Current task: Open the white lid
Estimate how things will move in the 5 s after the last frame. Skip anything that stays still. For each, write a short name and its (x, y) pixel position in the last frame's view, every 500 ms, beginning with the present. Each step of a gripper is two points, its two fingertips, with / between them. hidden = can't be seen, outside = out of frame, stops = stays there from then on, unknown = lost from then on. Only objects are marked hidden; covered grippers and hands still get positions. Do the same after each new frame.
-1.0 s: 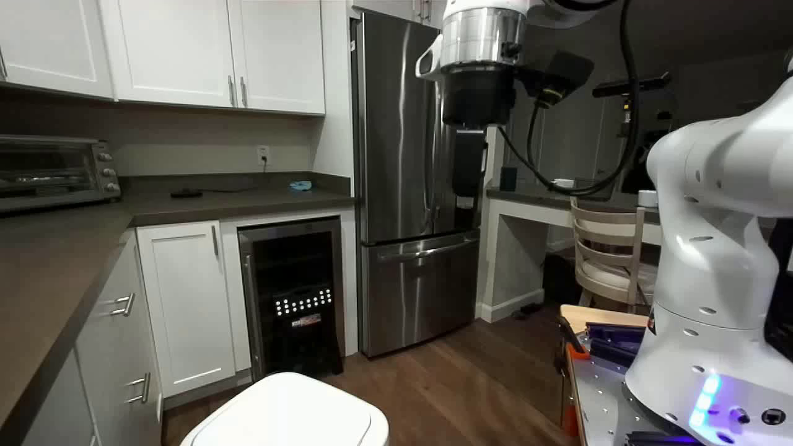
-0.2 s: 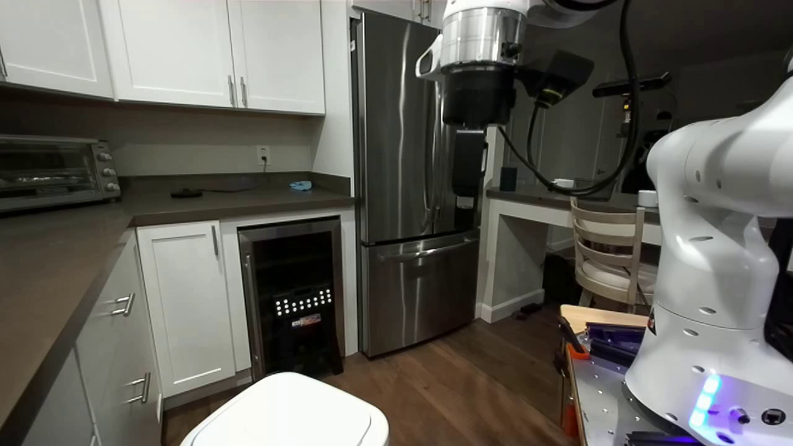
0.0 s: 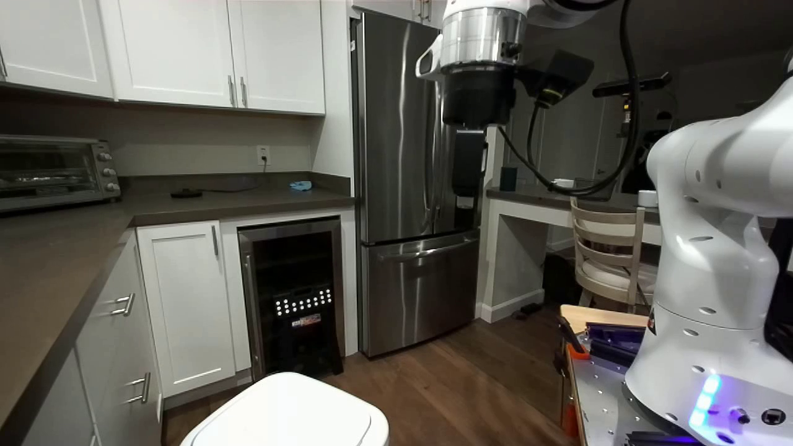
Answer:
gripper: (469, 214)/(463, 229) (469, 214)/(463, 229) (476, 227)/(469, 248) (481, 238)/(471, 262) (485, 246)/(475, 271) (458, 238)/(445, 262) (433, 225)/(417, 247) (435, 232)/(419, 256) (417, 298)/(400, 333) (423, 335)/(407, 376) (429, 363)/(404, 402)

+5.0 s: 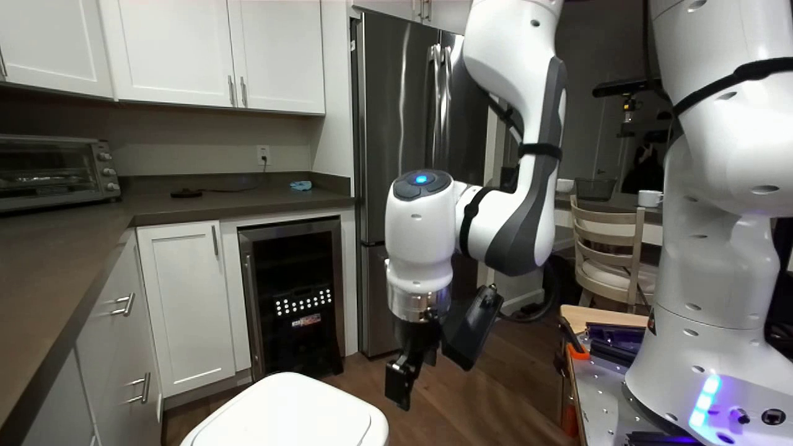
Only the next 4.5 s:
white trash can lid: (284, 424) (284, 424) (284, 424) (284, 424) (284, 424) (284, 424) (284, 424) (277, 417) (258, 397) (239, 377)
gripper: (429, 363)/(404, 402) (422, 397)/(395, 440) (398, 391)/(367, 429) (389, 411)/(355, 444) (377, 426)/outside outside outside outside (325, 432)/(325, 432) (342, 397)/(341, 397)

